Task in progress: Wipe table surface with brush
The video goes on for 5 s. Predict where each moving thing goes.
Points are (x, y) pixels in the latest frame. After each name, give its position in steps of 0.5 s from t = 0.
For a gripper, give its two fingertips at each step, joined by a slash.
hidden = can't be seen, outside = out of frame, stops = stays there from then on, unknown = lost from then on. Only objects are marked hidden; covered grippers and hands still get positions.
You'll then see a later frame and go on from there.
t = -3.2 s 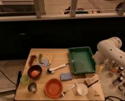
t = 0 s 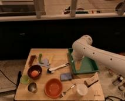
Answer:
robot's right gripper: (77, 69)/(73, 56) (74, 68)/(69, 56) (72, 68)/(67, 56) (71, 68)/(66, 56) (70, 69)/(65, 57) (69, 70)/(65, 58) (68, 71)/(64, 59) (68, 71)/(64, 60) (68, 72)/(64, 61) (67, 72)/(64, 61) (64, 72)/(60, 61)

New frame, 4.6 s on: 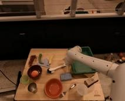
white dish brush: (58, 68) (58, 68) (58, 68) (58, 69) (57, 69) (57, 68) (58, 68) (58, 67) (59, 67) (62, 64) (59, 63)
robot's right gripper: (67, 72)/(63, 61) (64, 71)/(60, 61) (66, 73)/(62, 62) (65, 71)/(63, 65) (63, 68)/(63, 67) (63, 67)/(62, 66) (63, 65)/(63, 65) (63, 64)/(62, 64) (64, 65)/(64, 64) (66, 62)/(66, 61) (63, 61)/(63, 60)

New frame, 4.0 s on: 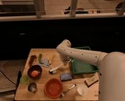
white dish brush: (59, 67) (62, 64) (59, 63) (57, 67) (60, 67) (64, 65) (63, 62) (60, 64) (60, 66) (65, 65) (65, 62)
robot's right gripper: (64, 65)/(64, 64) (66, 62)/(66, 61) (63, 61)/(63, 60) (61, 64)/(60, 64) (66, 66)/(66, 65) (69, 63)/(69, 62) (68, 60)/(68, 59) (63, 60)/(63, 60) (65, 64)/(65, 63) (70, 63)/(69, 63) (71, 59)/(70, 59)

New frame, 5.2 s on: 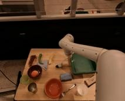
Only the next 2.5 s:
white dish brush: (64, 61) (60, 61) (60, 65) (64, 66) (67, 63) (67, 60)
robot's right gripper: (70, 58)/(69, 58) (65, 59)/(64, 59) (65, 63)/(64, 62) (70, 64)/(70, 63) (73, 61)/(73, 60) (71, 58)/(71, 57)

